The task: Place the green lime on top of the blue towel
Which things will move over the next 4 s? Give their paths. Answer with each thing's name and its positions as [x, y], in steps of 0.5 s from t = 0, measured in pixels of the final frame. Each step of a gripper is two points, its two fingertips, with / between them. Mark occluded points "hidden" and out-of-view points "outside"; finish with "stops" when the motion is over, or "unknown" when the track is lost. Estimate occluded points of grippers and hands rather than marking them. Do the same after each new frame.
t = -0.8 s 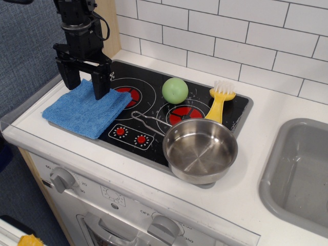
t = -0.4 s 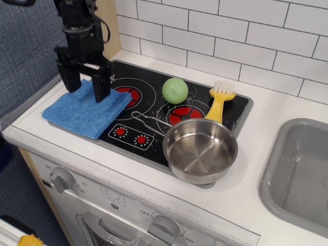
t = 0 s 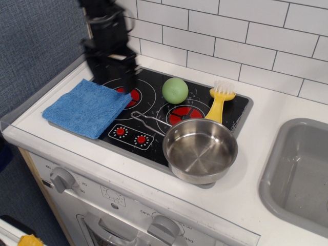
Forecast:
green lime: [175, 91] [174, 91] [174, 90] [171, 89] [169, 88] [129, 69] [85, 87] [74, 101] [77, 104]
black robot gripper: [101, 82]/[129, 92] [125, 79]/[152, 91] [148, 77]/[175, 90] [156, 85]/[182, 98] [155, 89]/[180, 102] [116, 72]/[140, 83] [72, 91]/[97, 100] [61, 104]/[86, 114] [64, 106]/[90, 117]

